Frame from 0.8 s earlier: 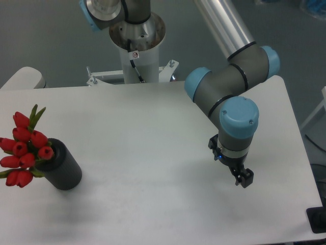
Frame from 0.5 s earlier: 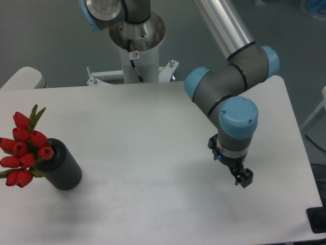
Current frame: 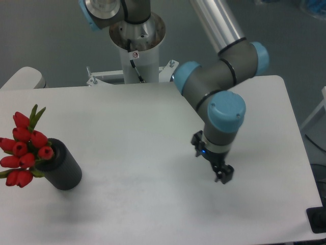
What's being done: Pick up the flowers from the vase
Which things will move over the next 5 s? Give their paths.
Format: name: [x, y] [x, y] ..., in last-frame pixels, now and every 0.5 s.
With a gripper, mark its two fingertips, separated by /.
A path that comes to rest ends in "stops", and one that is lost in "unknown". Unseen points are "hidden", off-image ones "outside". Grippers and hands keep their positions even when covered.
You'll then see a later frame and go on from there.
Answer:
red tulip bouquet: [32, 153] [32, 153] [32, 153] [32, 153] [32, 153] [29, 154] [27, 156] [34, 155] [42, 149] [48, 142] [56, 134]
dark grey cylindrical vase: [60, 165] [60, 165] [60, 165] [60, 165] [60, 165] [60, 165] [60, 166] [61, 164] [64, 160] [68, 156] [69, 155]
gripper: [219, 179]/[200, 156] [166, 177]/[148, 153] [105, 172]/[85, 145] [69, 163]/[53, 134] [55, 166]/[41, 137] [41, 166]/[30, 140] [32, 159]/[32, 158] [39, 154]/[39, 154] [46, 148]/[46, 148] [47, 144]/[47, 144] [49, 138]/[49, 138]

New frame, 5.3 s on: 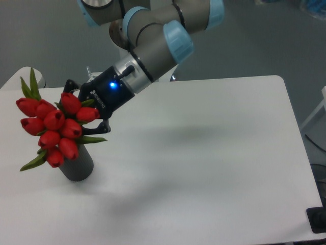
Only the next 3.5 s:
red tulip bouquet: [61, 128] [87, 117] [122, 118] [159, 142] [184, 161] [194, 170] [195, 177] [200, 183]
gripper: [53, 133]/[53, 133] [75, 125]/[75, 125] [112, 129]/[111, 129] [157, 154]/[157, 154] [191, 157]/[191, 157] [200, 163]/[200, 163] [202, 172]/[202, 172] [207, 178]/[207, 178]

